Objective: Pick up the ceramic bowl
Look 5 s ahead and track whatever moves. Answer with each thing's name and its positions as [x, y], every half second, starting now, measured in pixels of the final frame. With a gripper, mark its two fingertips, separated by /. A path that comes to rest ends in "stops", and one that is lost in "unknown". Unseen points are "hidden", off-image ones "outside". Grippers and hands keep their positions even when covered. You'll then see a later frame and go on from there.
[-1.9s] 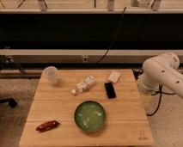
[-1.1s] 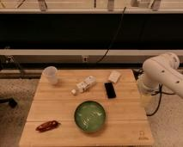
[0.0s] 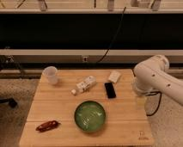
robot's right gripper: [138, 109]/[131, 88] [134, 111]/[125, 91] [132, 113]/[120, 94] [129, 115]/[116, 96] [125, 116]/[111, 99] [122, 118]/[106, 102] [120, 120]/[103, 106] [118, 122]/[101, 108] [117, 123]/[101, 110] [116, 124]/[100, 111] [116, 125]/[100, 112]

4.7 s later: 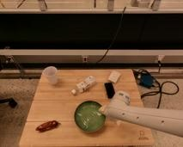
green ceramic bowl: [90, 117] [90, 117] [91, 116] [91, 116] [91, 116] [91, 116] [92, 116] [92, 116] [93, 115] [94, 114] [96, 114]
robot's right gripper: [116, 125]/[100, 112] [116, 126]/[100, 113] [117, 126]/[101, 113] [117, 126]/[101, 114] [117, 127]/[101, 114] [117, 127]/[101, 115] [118, 127]/[101, 115] [117, 127]/[102, 115] [116, 126]/[103, 116] [116, 126]/[104, 117] [111, 122]/[109, 120]

